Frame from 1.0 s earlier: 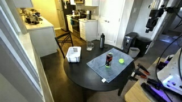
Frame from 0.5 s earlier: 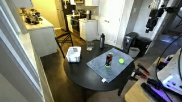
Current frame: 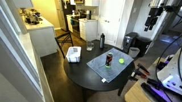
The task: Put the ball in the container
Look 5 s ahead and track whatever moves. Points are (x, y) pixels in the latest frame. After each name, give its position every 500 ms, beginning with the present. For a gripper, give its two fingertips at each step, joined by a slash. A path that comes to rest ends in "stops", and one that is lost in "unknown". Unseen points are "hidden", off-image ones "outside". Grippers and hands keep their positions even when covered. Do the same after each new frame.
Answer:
gripper: (150, 30)/(146, 31) (144, 21)/(140, 18) (138, 21)/(132, 16) (133, 29)/(127, 25) (131, 37)/(125, 33) (131, 43)/(125, 40) (134, 47)/(127, 45) (134, 47)/(127, 45) (129, 51)/(123, 49) (124, 55)/(118, 53) (125, 59)/(119, 58)

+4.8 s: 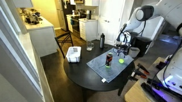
yellow-green tennis ball: (121, 61) (121, 61) (121, 61) (120, 59) (116, 55) (113, 52) (109, 50) (109, 49) (108, 51) stops
gripper: (124, 58)/(119, 56) (126, 60)/(120, 59) (124, 62)/(120, 60) (123, 61)/(119, 60) (119, 56)/(115, 54) (113, 56)/(110, 54) (111, 51)/(108, 49) stops

